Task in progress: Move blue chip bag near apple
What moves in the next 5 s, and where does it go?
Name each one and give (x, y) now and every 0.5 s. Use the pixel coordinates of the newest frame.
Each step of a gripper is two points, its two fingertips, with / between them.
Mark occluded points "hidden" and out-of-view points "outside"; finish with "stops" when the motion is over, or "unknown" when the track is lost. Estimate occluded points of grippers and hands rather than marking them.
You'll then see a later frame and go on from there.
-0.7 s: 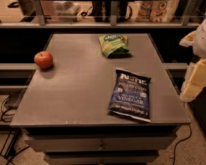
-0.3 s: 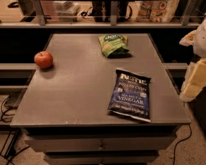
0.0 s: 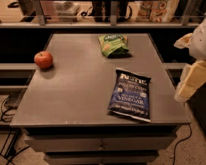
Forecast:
blue potato chip bag: (131, 95) (131, 95) (131, 95) (131, 95) (130, 94) (129, 91) (128, 89) (125, 80) (118, 58) (109, 43) (100, 43)
robot gripper: (175, 45)/(178, 99) (154, 56)/(159, 104) (142, 63)/(145, 106) (133, 69)/(136, 107) (130, 72)/(130, 105) (128, 74)/(128, 101) (127, 78)/(126, 97) (124, 74)/(124, 86) (117, 51)/(117, 63) (110, 36)/(110, 47) (101, 36)/(101, 47)

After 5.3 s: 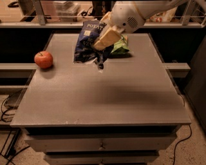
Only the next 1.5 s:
blue potato chip bag: (93, 43) (78, 45) (70, 50) (66, 54)
robot gripper: (95, 37)/(94, 48) (79, 38)/(78, 49) (71, 44)/(70, 54) (67, 48)/(65, 57)

